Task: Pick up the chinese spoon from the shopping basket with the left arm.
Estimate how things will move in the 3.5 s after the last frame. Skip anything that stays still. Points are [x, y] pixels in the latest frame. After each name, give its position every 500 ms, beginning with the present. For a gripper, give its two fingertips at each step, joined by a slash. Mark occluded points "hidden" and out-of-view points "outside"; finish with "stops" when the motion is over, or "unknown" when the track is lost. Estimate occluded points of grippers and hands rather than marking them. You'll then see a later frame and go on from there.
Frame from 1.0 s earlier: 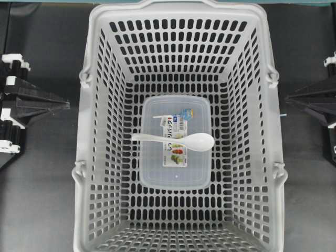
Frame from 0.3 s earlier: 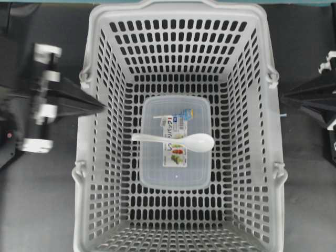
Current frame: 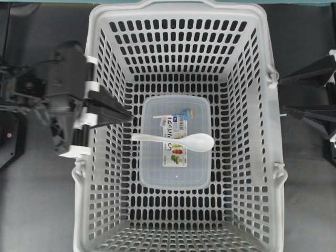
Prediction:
white chinese spoon: [177, 141] [177, 141] [177, 141] [177, 142] [178, 139] [181, 125] [185, 113] [186, 110]
robot's left gripper: [135, 116]/[135, 120] [159, 118]/[157, 157] [174, 135]/[171, 169] [176, 131]/[174, 165] [174, 145]/[173, 153] [182, 122]/[182, 131] [184, 110]/[184, 120] [184, 110]/[184, 120]

